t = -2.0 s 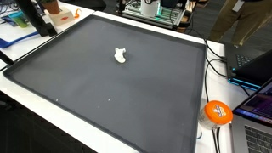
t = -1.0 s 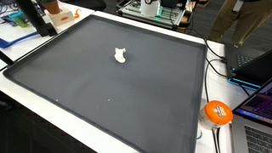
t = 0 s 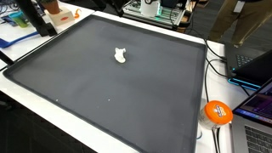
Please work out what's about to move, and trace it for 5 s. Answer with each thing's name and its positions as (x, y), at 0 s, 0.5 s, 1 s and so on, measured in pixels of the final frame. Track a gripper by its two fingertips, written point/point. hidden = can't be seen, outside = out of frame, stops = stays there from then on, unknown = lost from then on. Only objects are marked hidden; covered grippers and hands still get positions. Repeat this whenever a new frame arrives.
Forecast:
gripper: (101, 8)/(120, 15) (97, 21)/(114, 29) (96, 35)/(112, 45) (97, 40)/(112, 50) (97, 43)/(113, 53) (98, 47)/(113, 57) (96, 48)/(110, 58) (93, 52)/(107, 62) (88, 39)/(103, 49) (89, 30)/(103, 39) (90, 38)/(102, 48)

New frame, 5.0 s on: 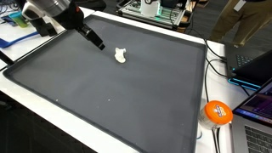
gripper: (90, 38)/(102, 48) (97, 42)/(107, 51) (110, 30)/(122, 36) (109, 32)/(120, 38) (111, 32)/(121, 39) (112, 30)/(123, 36) (106, 30)/(116, 36) (101, 28)/(110, 35) (105, 30)/(115, 36) (110, 33)/(123, 37) (108, 34)/(121, 37)

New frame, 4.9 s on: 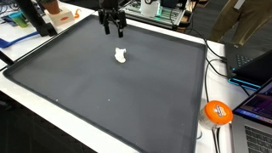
gripper: (108, 35)/(121, 38) (108, 35)/(120, 37) (108, 36)/(121, 36) (104, 35)/(117, 35) (102, 33)/(115, 34) (108, 28)/(123, 31) (105, 22)/(121, 25) (111, 34)/(128, 36) (117, 41)/(133, 44) (121, 30)/(140, 38) (122, 32)/(140, 41)

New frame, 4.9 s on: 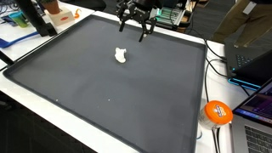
gripper: (121, 32)/(139, 42) (123, 30)/(141, 41) (119, 29)/(137, 41) (114, 35)/(132, 47) (105, 43)/(122, 53) (101, 45)/(118, 54) (109, 36)/(128, 44) (116, 26)/(135, 31) (117, 26)/(136, 31) (126, 31)/(144, 33) (117, 11)/(135, 11)

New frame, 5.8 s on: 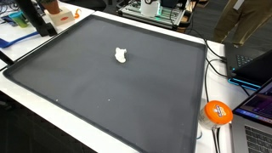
white putty lump: (120, 55) (120, 55) (120, 55) (120, 55) (120, 55) (120, 55) (120, 52) (120, 46) stops
gripper: (110, 6)/(125, 7) (114, 26)/(127, 28) (116, 40)/(127, 43) (116, 49)/(124, 51) (118, 53)/(125, 55) (119, 54)/(121, 54) (118, 49)/(119, 50) (109, 39)/(120, 44) (106, 38)/(121, 46) (116, 42)/(130, 48) (112, 16)/(130, 22)

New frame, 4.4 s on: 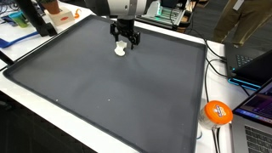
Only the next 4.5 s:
gripper: (117, 42)/(131, 49) (111, 23)/(128, 29) outside outside (114, 14)/(131, 22) (119, 30)/(134, 36) (121, 28)/(136, 35) (125, 9)/(137, 16) outside outside/(121, 0)

